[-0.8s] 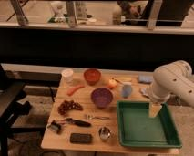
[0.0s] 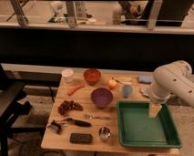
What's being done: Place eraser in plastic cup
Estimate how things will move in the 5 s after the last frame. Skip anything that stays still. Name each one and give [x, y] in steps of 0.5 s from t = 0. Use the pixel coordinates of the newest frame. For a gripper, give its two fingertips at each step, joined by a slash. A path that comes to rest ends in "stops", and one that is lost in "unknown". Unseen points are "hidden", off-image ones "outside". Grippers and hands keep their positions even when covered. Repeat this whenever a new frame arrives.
robot's right gripper: [152, 114]/[146, 92] [152, 114]/[146, 92] [152, 114]/[146, 92] [152, 114]/[146, 92] [150, 121]/[143, 98] [147, 127]/[139, 103] [143, 131]/[136, 106] [137, 137]/[129, 110] [128, 142]/[121, 115] [122, 147]/[115, 119] [114, 151]/[108, 123]

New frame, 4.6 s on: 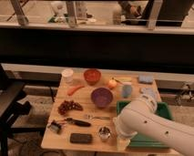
robot's right gripper: [120, 148]/[114, 120] [112, 152]/[106, 123] [105, 154]/[99, 126] outside/[92, 130] outside/[87, 132] outside/[84, 132] outside/[83, 133] outside/[82, 132] [82, 154]/[81, 130] [83, 153]/[82, 128] [83, 154]/[82, 130]

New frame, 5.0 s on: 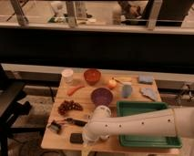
dark rectangular eraser: [81, 138] [81, 139] [80, 139] [80, 140] [80, 141] [80, 141] [79, 142] stops
robot's right gripper: [83, 154]/[82, 130] [83, 152]/[82, 129] [83, 151]/[83, 132] [83, 150]/[83, 137] [83, 150]/[83, 136] outside/[82, 132] [81, 153]/[81, 135] outside/[82, 132] outside/[81, 132] outside/[81, 132] [81, 149]/[81, 137]

